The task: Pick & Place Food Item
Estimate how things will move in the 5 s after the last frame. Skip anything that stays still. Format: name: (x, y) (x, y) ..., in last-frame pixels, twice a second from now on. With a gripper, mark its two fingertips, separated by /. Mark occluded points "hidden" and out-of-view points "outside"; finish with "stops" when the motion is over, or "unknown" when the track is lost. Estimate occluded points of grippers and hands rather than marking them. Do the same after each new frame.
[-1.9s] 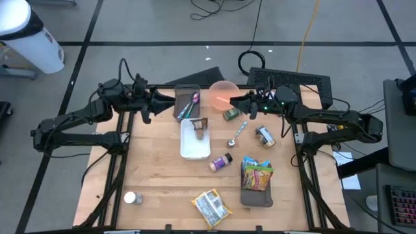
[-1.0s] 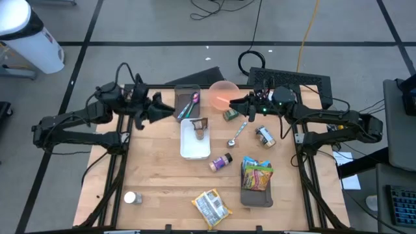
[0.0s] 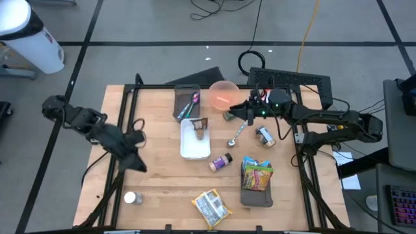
white-capped spice bottle: (133, 198) (133, 198) (133, 198) (133, 198) (133, 198) (133, 198) (133, 198) (133, 198) (134, 197) (136, 193) (141, 181)
robot's left gripper: (147, 170)/(147, 172) (135, 191)/(138, 194) (122, 187)/(125, 192) (119, 190)/(120, 196) (113, 185)/(114, 191) (118, 186)/(119, 203) (126, 185)/(128, 204) (129, 189)/(132, 206) (131, 191)/(134, 205) (133, 193)/(135, 202) (135, 179)/(138, 187)
robot's right gripper: (228, 111)/(229, 108) (227, 126)/(228, 122) (229, 145)/(228, 140) (231, 134)/(231, 130) (231, 128)/(232, 124) (231, 133)/(231, 128) stops

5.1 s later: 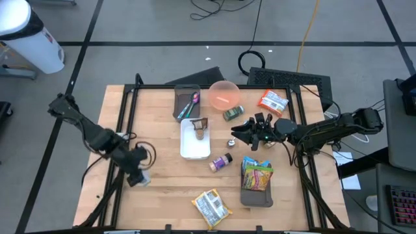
white-capped spice bottle: (142, 179) (153, 162) (162, 146) (171, 131) (180, 116) (187, 117) (193, 126) (191, 127) stops
robot's left gripper: (137, 176)/(140, 183) (142, 160)/(146, 168) (163, 139)/(166, 148) (173, 127)/(175, 135) (178, 111)/(179, 119) (182, 115)/(183, 123) (185, 127)/(186, 135) (183, 127)/(185, 135) (184, 129)/(187, 136) stops
robot's right gripper: (231, 133)/(231, 129) (231, 135)/(230, 131) (232, 142)/(231, 138) (232, 146)/(231, 143) (231, 127)/(232, 124) (232, 117)/(233, 114) (232, 118)/(232, 115) stops

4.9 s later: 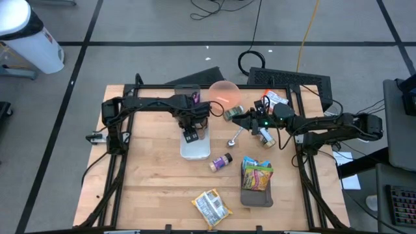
robot's left gripper: (186, 127)/(188, 135) (186, 129)/(189, 136) (186, 129)/(188, 136) (183, 131)/(185, 138) (183, 130)/(186, 138) (185, 125)/(188, 136) (193, 110)/(197, 121) (193, 114)/(197, 123) (170, 133)/(176, 139) (165, 128)/(173, 131) (174, 126)/(180, 128)

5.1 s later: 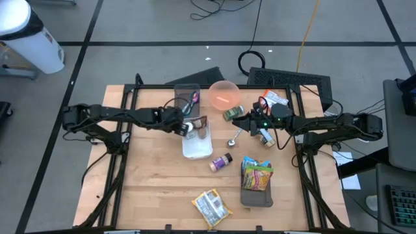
robot's left gripper: (177, 126)/(182, 128) (184, 128)/(189, 130) (178, 120)/(183, 124) (198, 95)/(200, 99) (192, 66)/(190, 70) (207, 111)/(206, 117) (205, 123)/(205, 129) (202, 127)/(203, 133) (192, 153)/(192, 158) (186, 190)/(186, 196) (202, 200)/(203, 205)
robot's right gripper: (232, 122)/(232, 120) (232, 122)/(232, 120) (232, 122)/(232, 120) (232, 122)/(232, 119) (232, 122)/(232, 119) (232, 122)/(232, 120) (237, 110)/(233, 107) (232, 118)/(234, 107) (232, 139)/(231, 130) (229, 148)/(228, 142) (239, 180)/(233, 172)

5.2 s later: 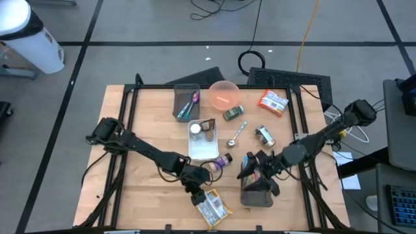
yellow snack bag: (212, 208) (212, 208) (213, 209) (214, 209) (214, 210) (214, 210) (217, 210) (216, 203) (213, 195) (215, 181) (217, 170)
robot's left gripper: (201, 198)/(203, 203) (202, 192)/(205, 197) (204, 196)/(206, 200) (205, 199)/(206, 199) (205, 198)/(206, 201) (203, 199)/(206, 204) (208, 202)/(209, 203) (209, 202)/(209, 202) (210, 193)/(210, 193) (211, 187)/(211, 187) (214, 168)/(214, 168)
robot's right gripper: (243, 189)/(237, 178) (246, 191)/(239, 181) (246, 191)/(239, 180) (245, 191)/(238, 180) (245, 191)/(238, 180) (245, 191)/(238, 180) (245, 191)/(238, 180) (245, 191)/(238, 180) (247, 191)/(239, 180) (247, 178)/(240, 166) (245, 172)/(237, 159)

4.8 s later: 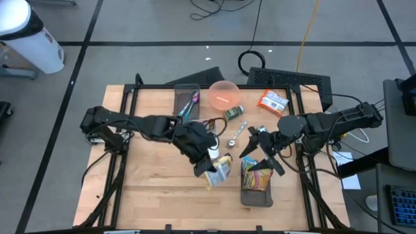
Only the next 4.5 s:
yellow snack bag: (218, 171) (216, 170) (216, 170) (216, 169) (217, 168) (218, 167) (219, 165) (229, 159) (248, 161) (254, 173)
robot's left gripper: (216, 173)/(216, 173) (214, 169)/(214, 169) (213, 172)/(213, 172) (215, 169)/(215, 169) (215, 169)/(215, 169) (215, 168)/(216, 168) (218, 162)/(218, 164) (219, 150)/(220, 154) (216, 143)/(217, 149) (214, 148)/(215, 155)
robot's right gripper: (248, 172)/(240, 159) (237, 173)/(229, 161) (225, 166)/(217, 154) (220, 169)/(213, 158) (218, 166)/(214, 161) (216, 163)/(216, 163) (218, 162)/(218, 162) (229, 153)/(229, 153) (248, 152)/(248, 152) (257, 166)/(257, 166)

